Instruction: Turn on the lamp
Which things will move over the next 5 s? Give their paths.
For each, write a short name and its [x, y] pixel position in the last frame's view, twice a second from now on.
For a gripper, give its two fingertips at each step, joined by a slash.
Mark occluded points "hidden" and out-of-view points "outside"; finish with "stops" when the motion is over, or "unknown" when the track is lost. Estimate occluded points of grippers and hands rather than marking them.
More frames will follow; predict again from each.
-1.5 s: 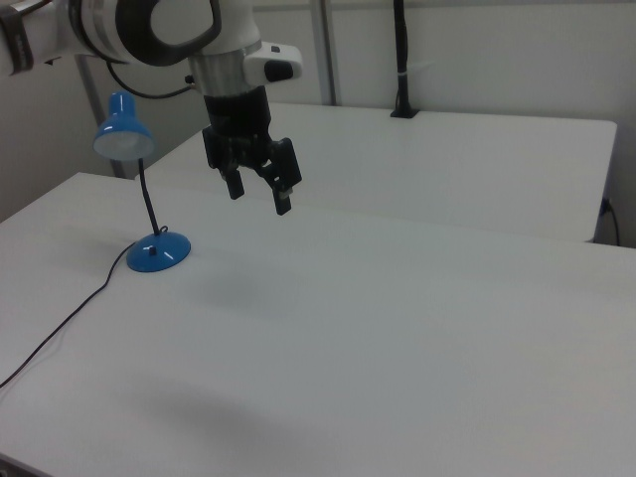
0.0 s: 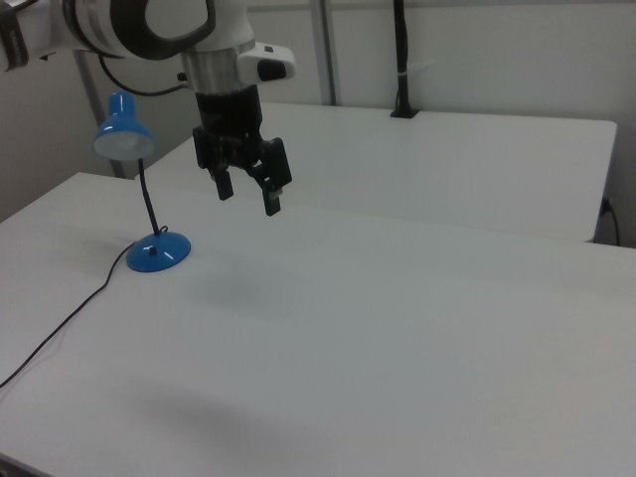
gripper: [271, 212]/[228, 199] [272, 213]/[231, 200] [256, 215]/[242, 210] [244, 210]/[241, 209] [191, 197]/[190, 197] [154, 202]/[154, 202] [153, 215]/[153, 215] [155, 231]/[154, 231] [153, 244]/[153, 244] stops

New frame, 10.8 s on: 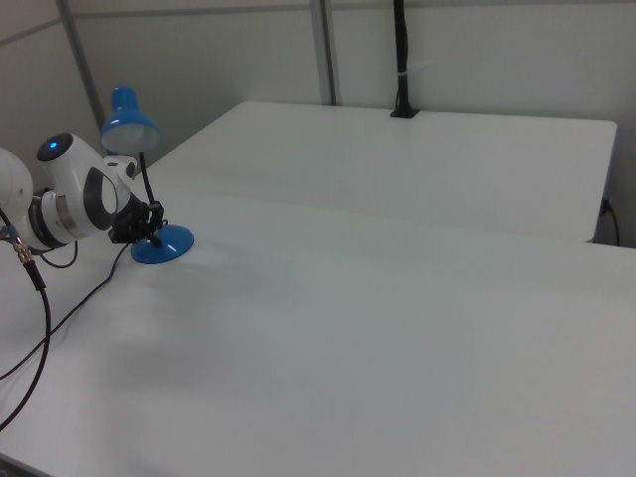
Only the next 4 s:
gripper: [158, 240]/[157, 240] [159, 238]/[158, 239] [151, 242]/[151, 242] [149, 233]/[149, 234] [156, 235]/[155, 235] [158, 235]/[158, 235] [156, 219]/[156, 219] [158, 221]/[149, 221] [177, 236]/[141, 233]

